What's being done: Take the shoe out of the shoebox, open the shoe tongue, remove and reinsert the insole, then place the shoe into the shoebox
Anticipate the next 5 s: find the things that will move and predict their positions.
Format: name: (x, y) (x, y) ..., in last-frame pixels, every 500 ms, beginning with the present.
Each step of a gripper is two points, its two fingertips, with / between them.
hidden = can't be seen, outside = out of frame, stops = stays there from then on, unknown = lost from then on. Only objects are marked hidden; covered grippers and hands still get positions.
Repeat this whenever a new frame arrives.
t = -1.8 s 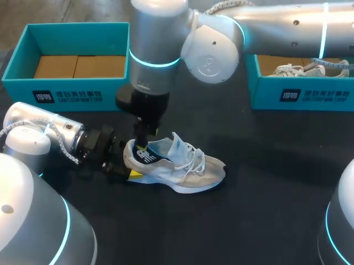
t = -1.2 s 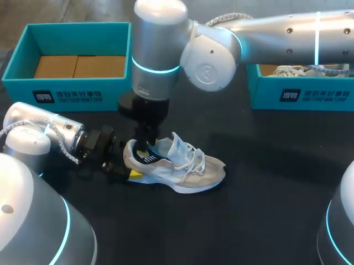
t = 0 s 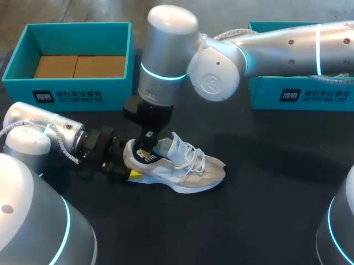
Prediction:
black insole: (174, 166) (171, 162) (165, 155) (162, 148) (157, 133) (157, 128) (153, 106) (164, 70) (191, 55) (223, 37) (246, 27)
robot's right gripper: (147, 155)/(147, 154) (143, 149)/(144, 149) (142, 136)/(143, 135) (142, 125)/(142, 124) (138, 103)/(139, 102) (142, 99)/(143, 99) (140, 77)/(141, 76) (155, 44)/(155, 43) (184, 20)/(184, 20) outside outside

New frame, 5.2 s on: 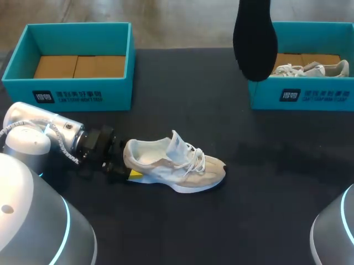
black insole: (255, 24) (265, 10) (278, 4) (285, 6) (292, 7) (299, 8) stops
robot's left gripper: (149, 154)/(143, 174) (149, 154)/(143, 174) (149, 154)/(143, 174) (149, 154)/(143, 174) (149, 154)/(143, 174) (149, 154)/(143, 174) (149, 155)/(142, 175) (146, 151)/(138, 173) (135, 148)/(128, 171) (127, 143)/(118, 165) (123, 138)/(112, 159)

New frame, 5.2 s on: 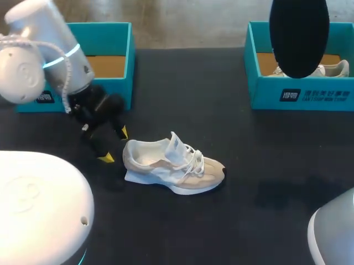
white and beige sneaker: (173, 166) (173, 166) (173, 166) (173, 166) (173, 166) (173, 166) (173, 166) (174, 159) (174, 152) (167, 150) (163, 156)
robot's left gripper: (123, 139)/(111, 160) (125, 136)/(113, 158) (131, 132)/(119, 154) (150, 123)/(138, 145) (167, 123)/(155, 144) (177, 132)/(166, 153) (176, 139)/(169, 152) (172, 146)/(172, 148) (173, 138)/(172, 139) (168, 132)/(166, 132) (166, 139)/(164, 139)

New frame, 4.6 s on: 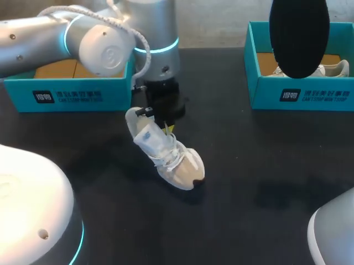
white and beige sneaker: (165, 150) (162, 158) (165, 166) (168, 174) (172, 180) (175, 178) stops
robot's left gripper: (167, 132)/(165, 133) (166, 141)/(164, 141) (169, 151)/(167, 151) (174, 162)/(172, 161) (181, 169)/(180, 168) (189, 168)/(188, 168) (202, 163)/(188, 162) (214, 144)/(183, 146) (207, 122)/(175, 129) (191, 103)/(161, 115) (182, 93)/(159, 112)

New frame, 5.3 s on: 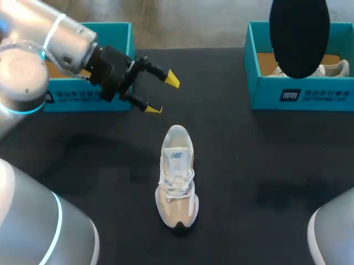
black insole: (299, 9) (299, 9) (299, 9) (299, 9) (292, 15) (279, 24) (262, 39) (253, 54) (245, 55) (234, 55) (221, 52)
robot's left gripper: (178, 87)/(162, 109) (169, 79)/(164, 104) (166, 73)/(165, 99) (166, 70)/(167, 96) stops
robot's right gripper: outside outside outside outside outside outside outside (251, 1)/(251, 2) (249, 1)/(249, 2) (234, 9)/(234, 10) (224, 11)/(224, 12)

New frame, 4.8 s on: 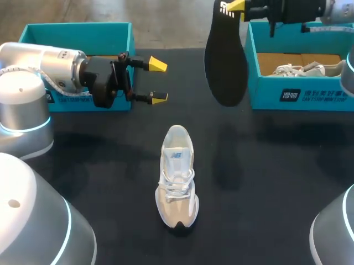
black insole: (226, 52) (214, 52) (211, 53) (200, 63) (192, 71) (189, 73) (189, 73) (189, 73) (189, 72) (189, 71) (189, 69)
robot's left gripper: (166, 69)/(167, 95) (166, 69)/(167, 95) (166, 69)/(167, 95) (166, 69)/(167, 95) (166, 69)/(167, 95) (166, 69)/(167, 95) (169, 69)/(172, 94) (175, 69)/(178, 90) (182, 68)/(184, 83) (183, 70)/(184, 78) (184, 72)/(184, 76)
robot's right gripper: (228, 8)/(228, 9) (218, 11)/(218, 12) (214, 13)/(214, 14) (203, 21)/(203, 21) (202, 37)/(202, 37) (198, 36)/(198, 36) stops

